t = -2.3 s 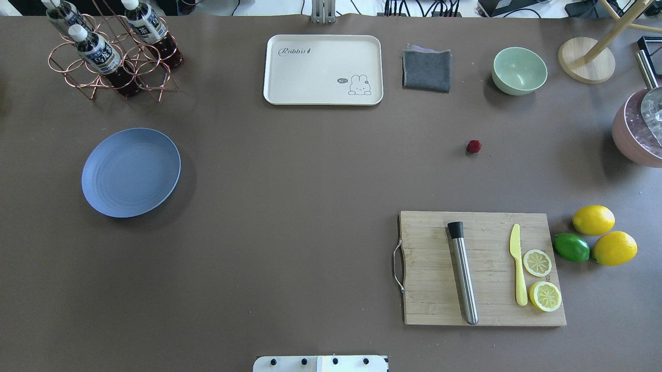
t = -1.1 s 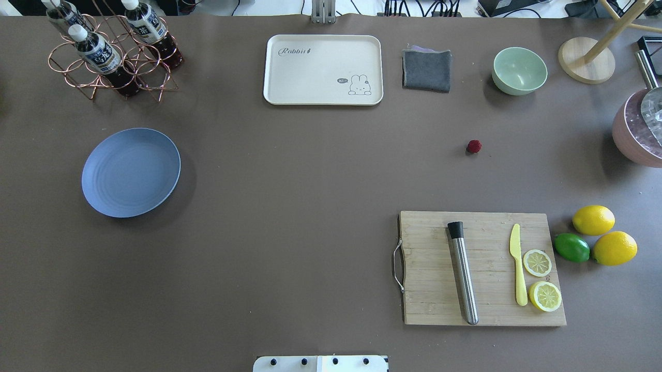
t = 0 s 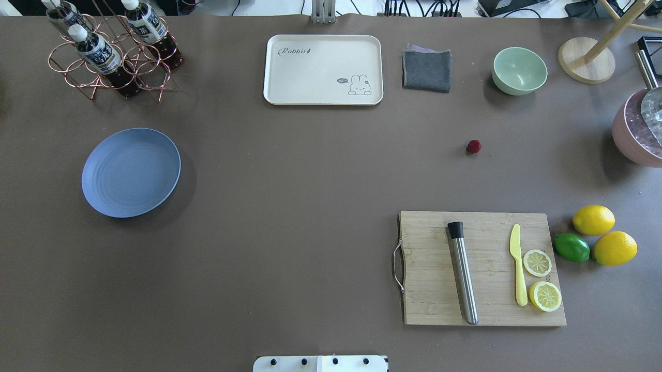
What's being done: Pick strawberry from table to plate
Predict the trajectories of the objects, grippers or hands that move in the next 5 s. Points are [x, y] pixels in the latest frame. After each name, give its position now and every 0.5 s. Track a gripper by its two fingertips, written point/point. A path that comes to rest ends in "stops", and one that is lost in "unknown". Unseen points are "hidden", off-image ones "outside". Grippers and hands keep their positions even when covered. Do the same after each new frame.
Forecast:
robot's left gripper: outside outside outside outside outside outside outside outside outside outside outside/[33, 133]
robot's right gripper: outside outside outside outside outside outside outside outside outside outside [626, 108]/outside

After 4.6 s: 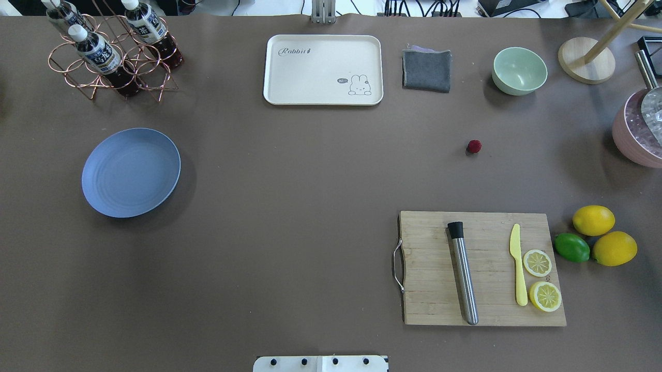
blue plate: [131, 173] [131, 173] [131, 173] [131, 173] [131, 173] [136, 177] [147, 153] [205, 138] [275, 153] [317, 185] [326, 198]
robot's left gripper: outside [9, 130]/[42, 137] [57, 162]/[88, 168] [73, 167]/[101, 173] [85, 167]/[103, 171] [100, 168]/[102, 168] [103, 145]/[104, 145] [153, 127]/[155, 127] [226, 152]/[227, 152] [271, 185]/[272, 184] [287, 205]/[288, 205]
robot's right gripper: outside [621, 108]/[660, 113] [610, 106]/[649, 112] [609, 106]/[648, 112] [609, 107]/[648, 112] [609, 106]/[648, 112] [608, 104]/[647, 110] [591, 105]/[629, 110] [536, 106]/[575, 112] [492, 116]/[531, 121] [474, 122]/[511, 126]

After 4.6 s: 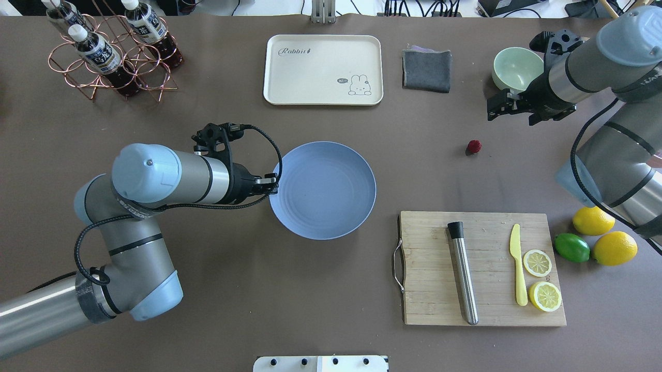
blue plate: [323, 190] [326, 199] [329, 208] [332, 215] stops
red strawberry: [474, 147] [474, 147] [474, 147] [474, 147] [474, 147] [474, 147] [470, 141] [450, 137] [418, 147] [374, 175] hidden
robot's left gripper: [274, 189]/[276, 189] [287, 207]/[289, 206] [287, 212]/[289, 211] [285, 212]/[287, 212] [258, 212]/[290, 209] [249, 209]/[283, 207] [235, 200]/[269, 201] [201, 168]/[236, 172] [152, 133]/[187, 143] [97, 121]/[133, 130] [25, 118]/[61, 129]
robot's right gripper: [489, 117]/[527, 121] [473, 123]/[510, 127] [470, 132]/[506, 135] [468, 136]/[503, 139] [464, 141]/[499, 144] [464, 144]/[490, 145] [464, 137]/[476, 138] [452, 127]/[464, 128] [415, 139]/[427, 140] [366, 170]/[379, 170] [330, 202]/[344, 201]

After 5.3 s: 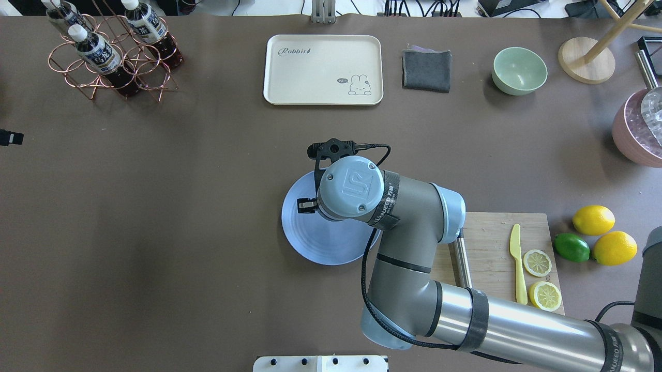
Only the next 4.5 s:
robot's left gripper: outside/[22, 140] outside/[4, 146] outside/[3, 142] outside/[2, 141] outside outside outside outside stops
robot's right gripper: [321, 208]/[334, 206] [326, 209]/[339, 207] [324, 211]/[342, 209] [323, 188]/[362, 188] [422, 140]/[461, 137] [567, 111]/[607, 107] outside outside outside outside

